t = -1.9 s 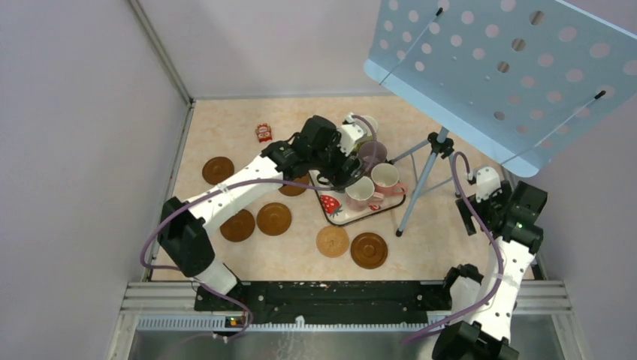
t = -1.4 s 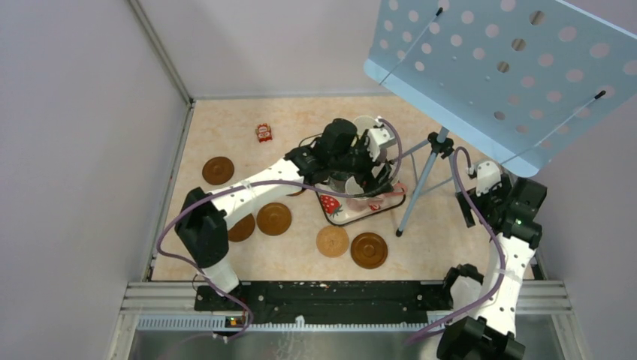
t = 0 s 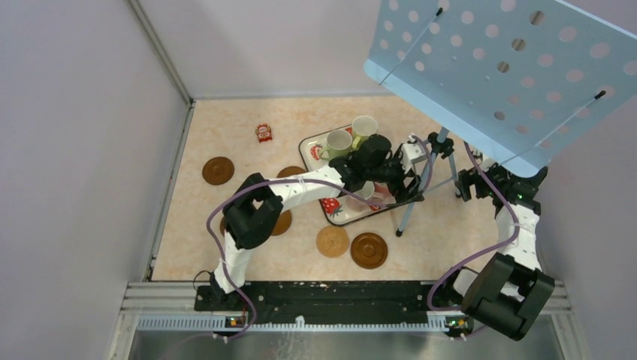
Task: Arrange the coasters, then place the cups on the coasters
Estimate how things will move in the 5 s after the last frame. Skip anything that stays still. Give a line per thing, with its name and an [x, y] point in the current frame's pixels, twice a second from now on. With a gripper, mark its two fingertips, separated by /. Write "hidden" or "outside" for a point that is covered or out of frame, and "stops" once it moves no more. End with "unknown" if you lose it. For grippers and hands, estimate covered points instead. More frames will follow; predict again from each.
light blue music stand: [501, 85] [504, 82] [511, 72] [516, 67] [518, 66] [518, 66] [518, 66] [518, 65] [516, 60] [513, 53] [509, 46]
robot's left gripper: [416, 177]/[424, 199] [424, 175]/[432, 193] [431, 166]/[440, 185] [438, 154]/[450, 175] [438, 152]/[451, 173] [430, 144]/[444, 167] [407, 134]/[425, 154] [373, 114]/[393, 130] [363, 116]/[384, 130] [358, 115]/[379, 128] [352, 114]/[373, 126]
robot's right gripper: [457, 182]/[479, 170] [457, 177]/[479, 167] [466, 165]/[489, 157] [472, 163]/[495, 154] [470, 170]/[494, 161] [459, 177]/[483, 170] [435, 179]/[458, 170] [427, 170]/[453, 168] [429, 156]/[455, 157] [433, 144]/[459, 147] [439, 131]/[464, 136]

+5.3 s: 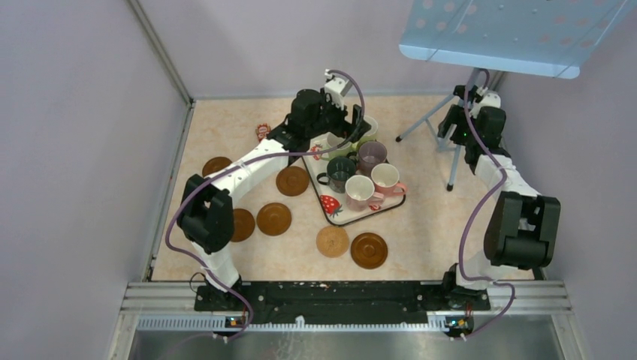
light blue music stand: [506, 42] [500, 36] [493, 33] [488, 31] [483, 29] stops
robot's left gripper: [348, 113]/[370, 125] [342, 112]/[363, 124] [336, 111]/[357, 123] [333, 109]/[355, 121] [331, 109]/[353, 121] [326, 109]/[348, 121] [319, 111]/[341, 123] [298, 114]/[321, 126] [256, 127]/[279, 133] [272, 147]/[290, 150] [278, 150]/[294, 154]
robot's right gripper: [440, 125]/[464, 131] [439, 121]/[462, 129] [436, 124]/[457, 133] [433, 119]/[454, 128] [426, 118]/[446, 126] [422, 116]/[443, 123] [426, 119]/[447, 125] [439, 127]/[463, 131] [425, 159]/[449, 156] [408, 166]/[421, 164] [384, 162]/[393, 160]

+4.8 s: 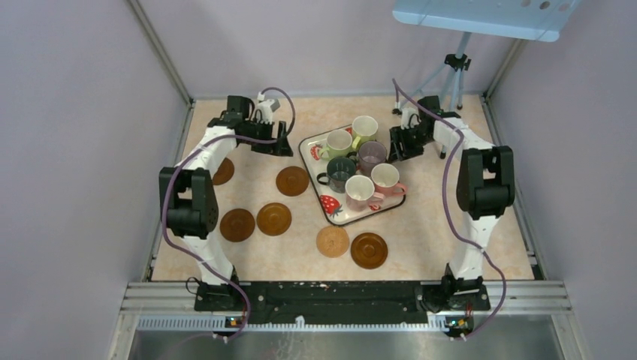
strawberry-print tray: [352, 175] [352, 175] [355, 176] [367, 176] [378, 176] stops
pale green cup: [337, 144] [337, 143] [341, 144] [355, 144] [369, 143] stops
yellow-green cup: [364, 130] [364, 130] [369, 132] [384, 135] [400, 137] stops
purple cup: [371, 156] [367, 157] [370, 159] [383, 162] [396, 164] stops
dark green cup: [338, 173] [338, 173] [340, 174] [351, 174] [362, 173] stops
pale pink cup: [361, 192] [361, 192] [361, 194] [370, 196] [377, 196] stops
salmon pink cup: [386, 180] [386, 180] [387, 183] [397, 187] [406, 191] stops
dark brown wooden coaster: [293, 181] [293, 181] [293, 181] [293, 181] [293, 181] [293, 181] [293, 181] [293, 181] [294, 180] [301, 169] [306, 163]
robot's left gripper: [276, 151]/[293, 154] [283, 150]/[298, 153] [303, 161]/[314, 162] [322, 158]/[328, 159] [335, 155]/[339, 156] [326, 147]/[341, 151] [279, 125]/[296, 137] [272, 164]/[284, 180] [291, 162]/[298, 175] [302, 150]/[309, 159] [300, 142]/[312, 156]
robot's right gripper: [389, 162]/[398, 159] [381, 164]/[387, 163] [387, 165]/[388, 165] [402, 173]/[403, 173] [414, 177]/[414, 177] [415, 176]/[423, 177] [418, 173]/[435, 172] [418, 168]/[438, 164] [422, 160]/[443, 156] stops

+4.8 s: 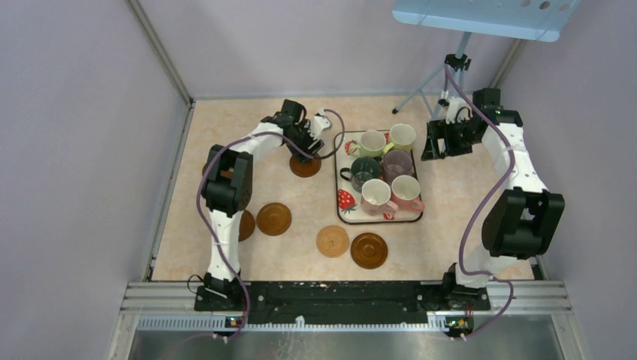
dark brown wooden coaster: [218, 171] [218, 171] [218, 171] [221, 170] [237, 168] [253, 165] [258, 164] stops
dark brown wooden coaster: [237, 225] [237, 225] [237, 225] [237, 225] [237, 225] [237, 225] [237, 225] [237, 225] [237, 224] [232, 219] [227, 214]
robot's left gripper: [302, 148]/[311, 161] [245, 130]/[263, 139] [197, 157]/[216, 158] [203, 170]/[218, 172] [226, 164]/[234, 166] [244, 160]/[251, 162] [246, 159]/[258, 162] [240, 154]/[254, 157] [216, 201]/[231, 210] [223, 214]/[236, 226] [216, 207]/[224, 213]

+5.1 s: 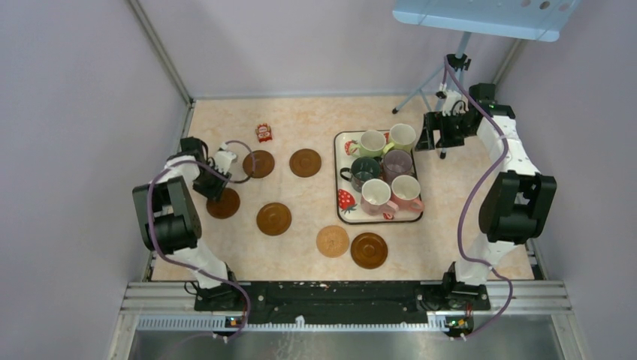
dark brown wooden coaster: [223, 203] [216, 172] [214, 167] [214, 167] [214, 167] hidden [214, 167] stops
brown wooden coaster: [274, 219] [274, 219] [274, 219] [274, 219] [274, 219] [274, 219] [274, 219] [269, 219] [236, 214] [215, 211] [211, 212]
robot's left gripper: [211, 196]/[219, 201] [203, 164]/[212, 167] [201, 164]/[211, 166] [199, 162]/[211, 166] [212, 151]/[229, 159] [262, 192]/[271, 208] [271, 195]/[278, 213] [263, 206]/[268, 218] [218, 207]/[228, 215] [201, 204]/[212, 211] [198, 204]/[208, 212]

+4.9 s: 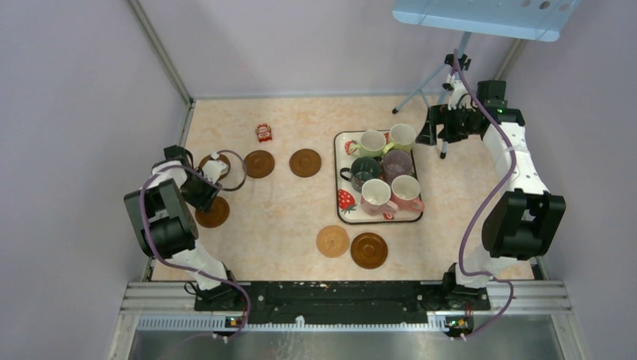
light tan coaster: [332, 241] [332, 241] [332, 241] [332, 241] [320, 234] [308, 223] [306, 214] [310, 209] [312, 206] [313, 206] hidden
robot's left gripper: [198, 204]/[209, 212] [193, 190]/[207, 199] [264, 172]/[274, 188] [325, 215]/[325, 236] [334, 226]/[334, 242] [297, 209]/[301, 220] [302, 200]/[306, 210] [302, 198]/[308, 208] [305, 193]/[311, 204] [306, 184]/[313, 197] [348, 222]/[345, 239]

